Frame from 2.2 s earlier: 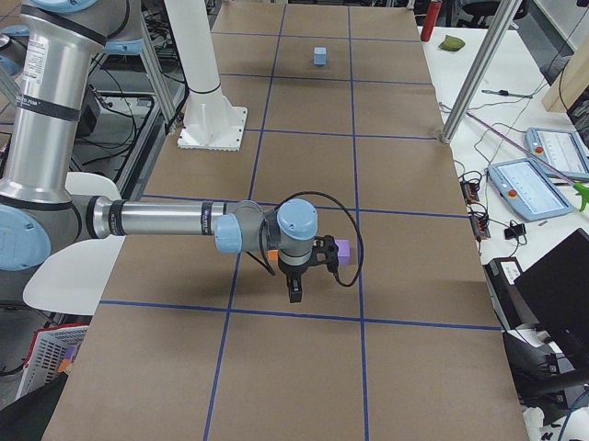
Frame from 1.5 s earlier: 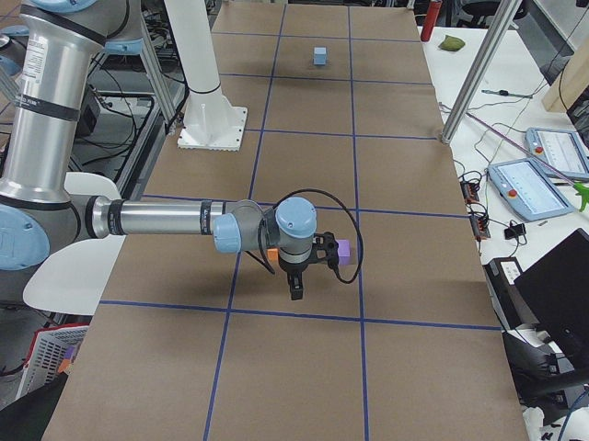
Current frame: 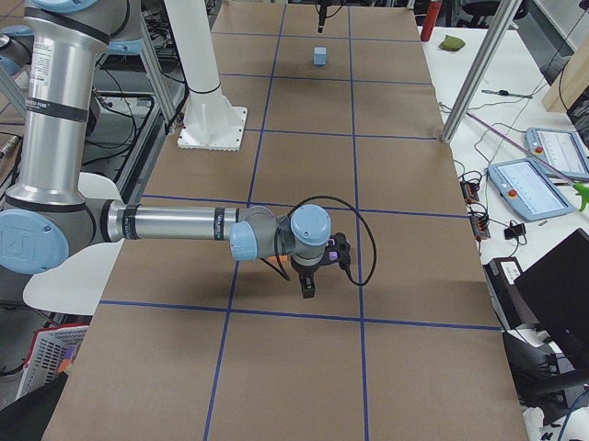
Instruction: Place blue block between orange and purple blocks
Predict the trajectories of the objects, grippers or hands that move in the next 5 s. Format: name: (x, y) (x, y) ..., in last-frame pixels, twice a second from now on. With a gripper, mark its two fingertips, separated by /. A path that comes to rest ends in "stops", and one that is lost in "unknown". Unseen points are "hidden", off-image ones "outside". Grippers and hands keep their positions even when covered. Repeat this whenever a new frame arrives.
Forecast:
light blue block: (319, 56) (319, 56) (319, 56) (322, 57) (326, 59) (316, 92) (306, 127) (308, 142) (309, 150) hidden hidden
robot's left gripper: (318, 25)/(318, 32) (316, 41)/(316, 49) (317, 49)/(317, 59) (318, 54)/(317, 64) (323, 58)/(321, 64) (315, 92)/(314, 98) (305, 127)/(305, 135) (308, 142)/(307, 151) (307, 149)/(307, 158) (312, 135)/(312, 149) (319, 96)/(321, 107)
robot's right gripper: (301, 261)/(306, 291) (300, 263)/(305, 293) (300, 263)/(305, 293) (300, 262)/(305, 292) (300, 260)/(306, 289) (300, 256)/(307, 285) (302, 255)/(308, 284) (302, 253)/(309, 282) (303, 250)/(311, 279) (306, 239)/(315, 266) (319, 182)/(322, 207)

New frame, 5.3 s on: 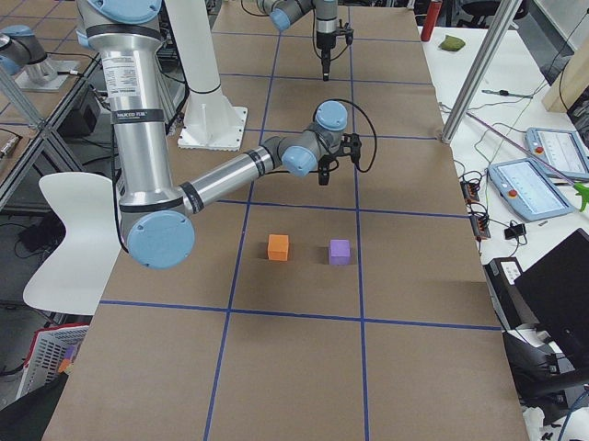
light blue block: hidden hidden (309, 152) (309, 152) (309, 152) (311, 165) (312, 180) (312, 200) (305, 235) (309, 242) (312, 248)
robot's left gripper: (324, 72)/(324, 82) (324, 49)/(322, 59) (324, 49)/(322, 59) (324, 50)/(322, 60) (324, 51)/(322, 60) (324, 51)/(321, 61) (324, 49)/(322, 59) (323, 34)/(320, 44) (324, 17)/(319, 27) (324, 9)/(318, 19) (323, 8)/(317, 18)
robot's right gripper: (320, 159)/(321, 182) (314, 133)/(312, 153) (316, 131)/(314, 148) (312, 137)/(313, 153) (309, 146)/(311, 161) (310, 148)/(312, 159) (319, 152)/(320, 164) (313, 198)/(314, 212) (307, 231)/(307, 246) (311, 240)/(311, 255) (314, 243)/(314, 258)

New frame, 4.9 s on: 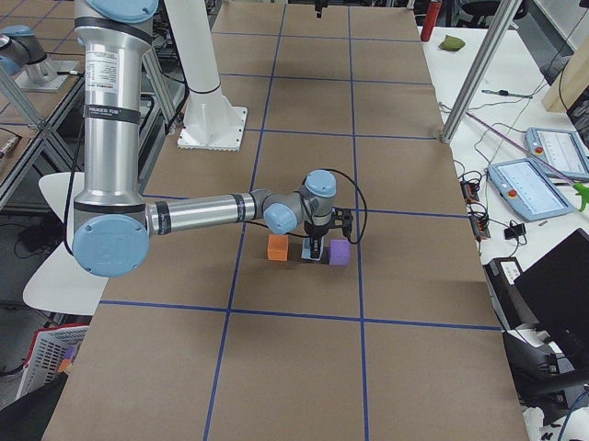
robot's left gripper: (323, 8)/(317, 18) (323, 8)/(317, 18) (323, 8)/(317, 18) (323, 8)/(317, 18) (324, 5)/(318, 15) outside/(320, 6) outside outside outside stops
robot's right gripper: (314, 242)/(314, 257) (312, 243)/(312, 258) (311, 243)/(311, 258) (311, 238)/(312, 259) (312, 230)/(312, 253) (316, 237)/(317, 264) (318, 249)/(319, 280) (313, 258)/(314, 290) (305, 264)/(305, 296) stops

